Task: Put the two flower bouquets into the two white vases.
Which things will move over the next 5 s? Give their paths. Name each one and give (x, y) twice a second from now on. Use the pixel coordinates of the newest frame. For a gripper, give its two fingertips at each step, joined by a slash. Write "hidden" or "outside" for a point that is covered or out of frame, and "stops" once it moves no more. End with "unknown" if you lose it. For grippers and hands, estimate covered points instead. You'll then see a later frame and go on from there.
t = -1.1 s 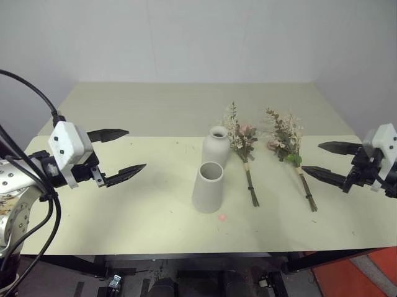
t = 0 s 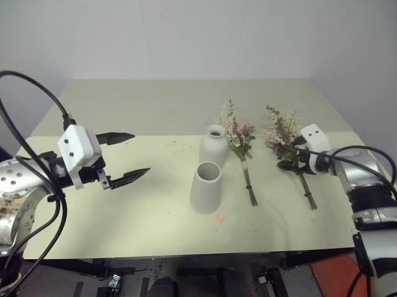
bouquet with cream flowers and round green leaves: (290, 147) (290, 130) (312, 57) (292, 26) (271, 33) (250, 41) (220, 60) (201, 80) (200, 84) stops
bouquet with pink roses and daisies: (240, 144) (238, 144) (234, 144) (232, 144) (232, 144) (232, 144) (232, 144) (234, 144) (235, 144) (235, 144) (237, 140)
left gripper: (135, 136)/(150, 168) (134, 139)/(150, 171) (135, 132)/(151, 164) (136, 137)/(151, 170) (132, 138)/(148, 170) (131, 139)/(147, 171) (131, 140)/(147, 171) (130, 145)/(146, 176) (130, 150)/(144, 181) (130, 154)/(143, 186) (128, 154)/(142, 186)
right gripper: (289, 145)/(277, 165) (290, 148)/(286, 152) (302, 92)/(298, 97) (270, 37)/(265, 34) (247, 45)/(242, 42) (228, 59)/(223, 57) (212, 86)/(201, 87) (232, 103)/(210, 112) (242, 124)/(225, 140) (241, 152)/(229, 174) (241, 163)/(237, 167)

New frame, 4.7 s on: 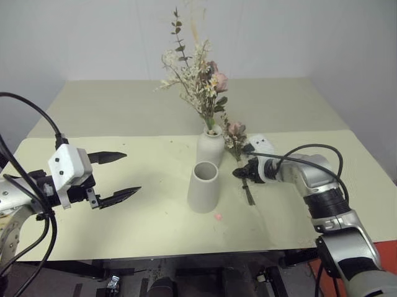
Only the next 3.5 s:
bouquet with pink roses and daisies: (235, 144) (239, 137) (326, 45) (267, 50) (239, 61) (222, 82) (225, 119) (239, 148)
left gripper: (127, 155)/(141, 187) (128, 153)/(142, 186) (130, 155)/(143, 187) (115, 167)/(129, 199) (113, 166)/(127, 199) (113, 165)/(128, 197) stops
right gripper: (236, 170)/(233, 173) (244, 159)/(240, 162) (291, 85)/(287, 82) (238, 90)/(233, 90) (215, 108)/(210, 108) (208, 126)/(197, 130) (220, 147)/(201, 159) (262, 158)/(242, 186)

